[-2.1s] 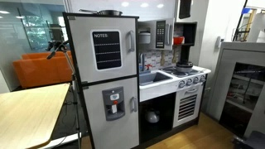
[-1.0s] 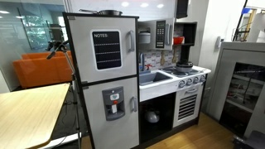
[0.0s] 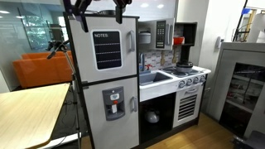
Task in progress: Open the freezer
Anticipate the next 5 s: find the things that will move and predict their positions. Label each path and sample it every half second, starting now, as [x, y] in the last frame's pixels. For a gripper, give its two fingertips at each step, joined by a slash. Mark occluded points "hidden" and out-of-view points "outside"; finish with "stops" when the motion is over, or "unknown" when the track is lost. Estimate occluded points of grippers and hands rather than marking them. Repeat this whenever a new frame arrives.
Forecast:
black two-finger gripper: [87, 32]/[120, 23] [104, 32]/[132, 19] [121, 31]/[143, 14] [127, 31]/[148, 12] [127, 30]/[148, 11] [126, 36]/[147, 18] [125, 45]/[146, 30] [124, 46]/[145, 34] [126, 43]/[148, 34] stops

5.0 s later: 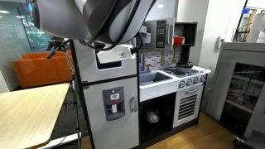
black two-finger gripper: [128, 43]/[147, 36] [129, 44]/[147, 37] [132, 44]/[150, 36] [133, 43]/[152, 35] [133, 43]/[153, 33] [133, 43]/[154, 32] [133, 43]/[155, 31] [133, 42]/[157, 30] [132, 42]/[156, 29] [130, 42]/[155, 30] [123, 46]/[148, 33]

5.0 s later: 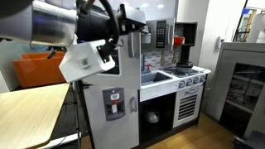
grey freezer door with notes board: [104, 50] [105, 50] [105, 50] [105, 50] [105, 50] [105, 50] [105, 50] [105, 50] [105, 50] [102, 51] [97, 51]
black two-finger gripper: [123, 46]/[148, 33] [100, 43]/[125, 26] outside outside outside outside [142, 8]/[163, 1] [144, 21]/[165, 13] [140, 26]/[164, 23] [130, 33]/[155, 34] [125, 35]/[150, 36]

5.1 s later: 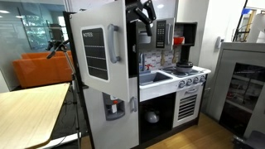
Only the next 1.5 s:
grey freezer door with notes board: [96, 51] [90, 52] [83, 52] [77, 53]
black two-finger gripper: [124, 35]/[150, 36] [125, 34]/[149, 33] [125, 34]/[149, 31] [126, 34]/[148, 29]

